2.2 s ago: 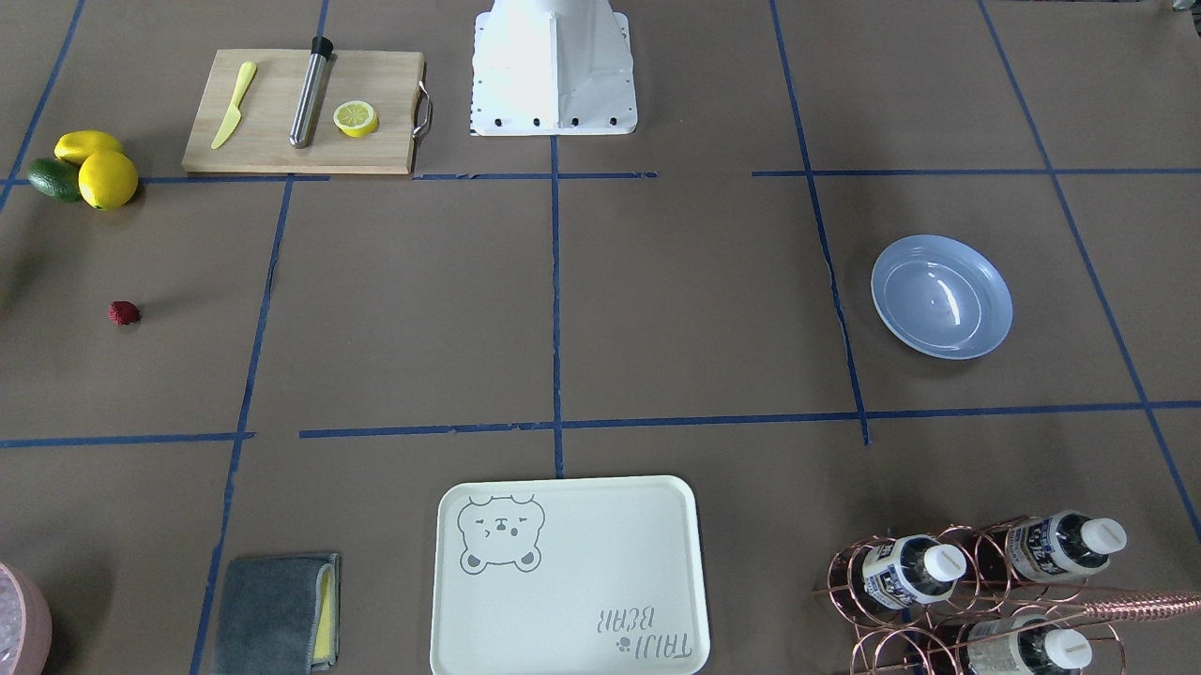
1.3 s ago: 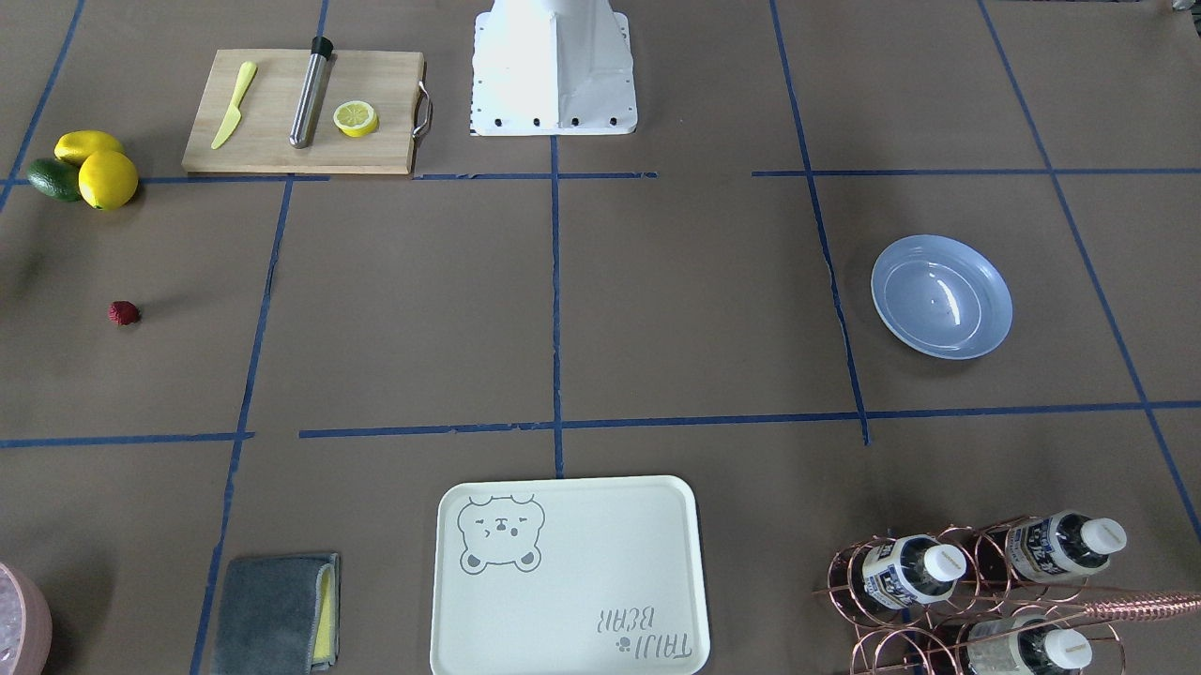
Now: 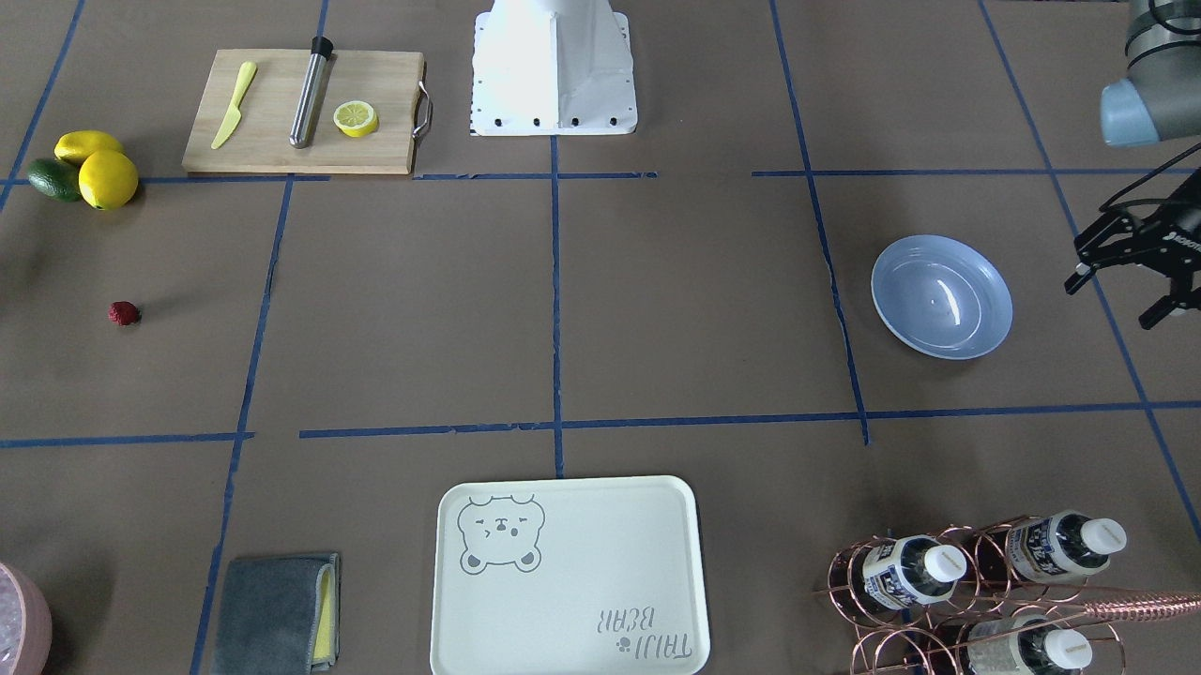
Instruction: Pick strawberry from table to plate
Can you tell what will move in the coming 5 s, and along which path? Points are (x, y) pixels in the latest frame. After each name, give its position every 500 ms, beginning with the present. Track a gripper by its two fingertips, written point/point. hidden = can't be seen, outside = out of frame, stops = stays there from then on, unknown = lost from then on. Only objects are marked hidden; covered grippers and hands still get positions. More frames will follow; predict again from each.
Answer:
light blue plate: (942, 296) (942, 296) (926, 288) (898, 275) (812, 273) (690, 278) (569, 282) (548, 285) stops
robot's left gripper: (1127, 324)/(1057, 294) (1049, 328)/(1009, 317) (1010, 320)/(981, 311) (972, 305)/(971, 304) (872, 298)/(870, 297) (670, 312)/(668, 311) (612, 303)/(609, 303) (615, 304)/(613, 304) (629, 308)/(602, 301) (716, 330)/(653, 307) (1033, 370)/(948, 340)

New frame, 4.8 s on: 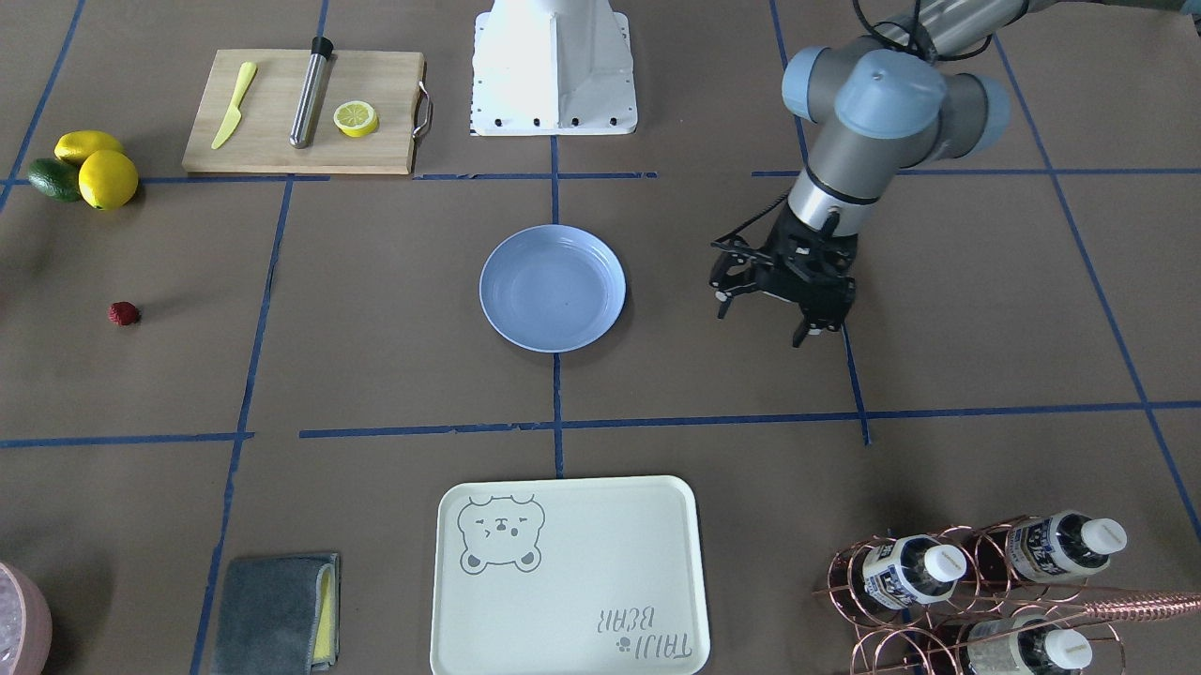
red strawberry: (122, 313) (122, 313) (122, 313) (122, 313) (122, 313) (122, 313) (134, 312) (256, 304) (379, 296) (475, 291) (504, 291)
robot's left gripper: (862, 358)/(788, 330) outside/(1168, 330) outside outside stops
robot's right gripper: outside outside (27, 251)/outside (103, 271)/(28, 292) (129, 302)/(59, 321) (146, 316)/(81, 334) (137, 320)/(112, 327) (193, 318)/(170, 326) (358, 308)/(335, 314) (521, 306)/(498, 309) (572, 312)/(550, 312)

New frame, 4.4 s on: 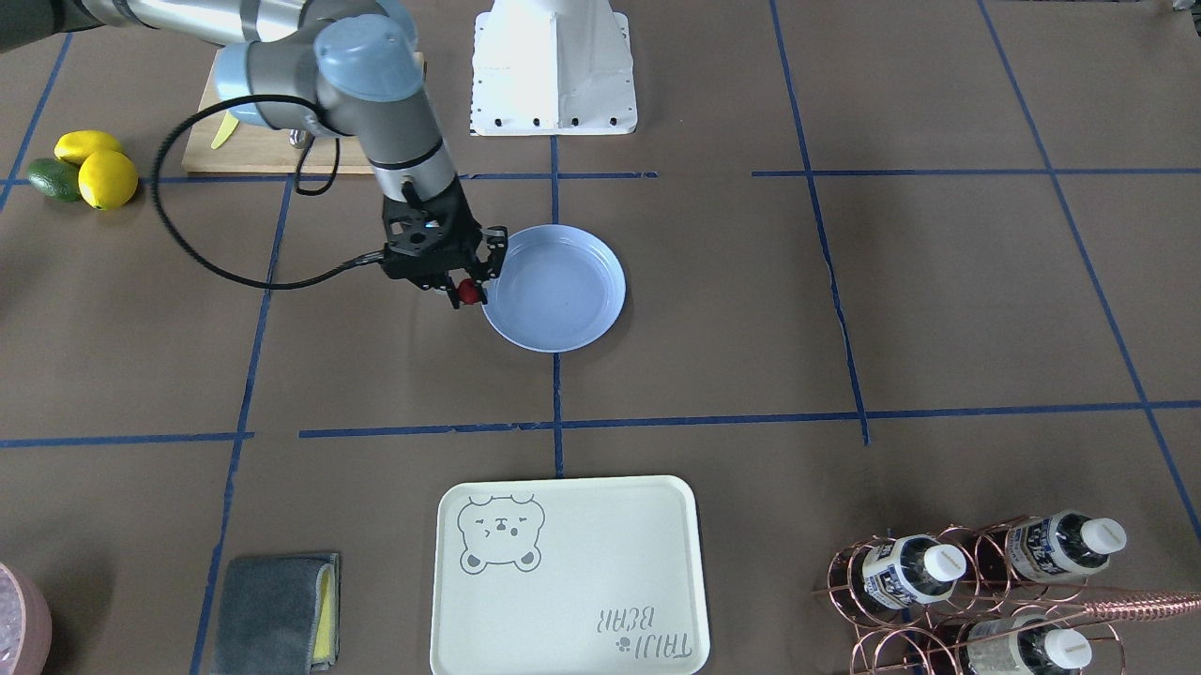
red strawberry: (467, 291) (496, 291) (524, 291) (553, 291) stops
robot's right gripper: (482, 302)/(459, 306) (568, 311)/(546, 313) (571, 310)/(550, 310) (570, 304)/(548, 305) (565, 301)/(543, 301) (558, 301)/(535, 301) (581, 288)/(525, 291) (494, 307)/(416, 317) (156, 357)/(54, 386) outside outside

